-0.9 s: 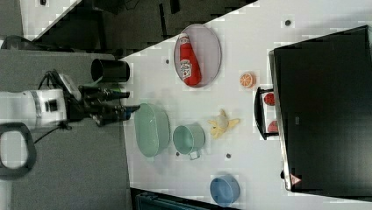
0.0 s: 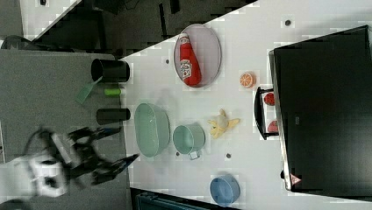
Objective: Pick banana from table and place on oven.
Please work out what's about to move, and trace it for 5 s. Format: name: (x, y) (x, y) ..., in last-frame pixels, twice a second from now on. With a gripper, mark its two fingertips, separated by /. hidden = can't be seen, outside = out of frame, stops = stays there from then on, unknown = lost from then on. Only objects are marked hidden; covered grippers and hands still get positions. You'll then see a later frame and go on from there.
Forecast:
yellow peeled toy banana: (223, 124) (223, 124) (223, 124) (220, 125) (217, 126) (214, 127) (213, 127) (213, 127) hidden hidden hidden
black robot gripper: (120, 129)/(139, 155) (164, 124)/(179, 147) (207, 120)/(219, 140) (213, 117)/(223, 135) (204, 118)/(211, 131) (195, 119)/(199, 127) (185, 115)/(189, 121) (174, 108)/(179, 115) (211, 111)/(218, 117) (261, 116)/(269, 122) (289, 116)/(301, 125)

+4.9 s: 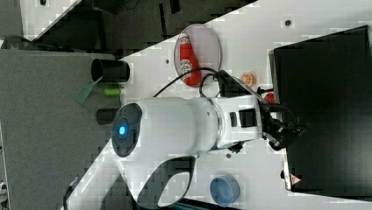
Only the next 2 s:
black robot gripper: (298, 120)/(309, 126) (260, 107)/(276, 123) (213, 104)/(230, 125) (158, 108)/(175, 130) (113, 113)/(128, 135)

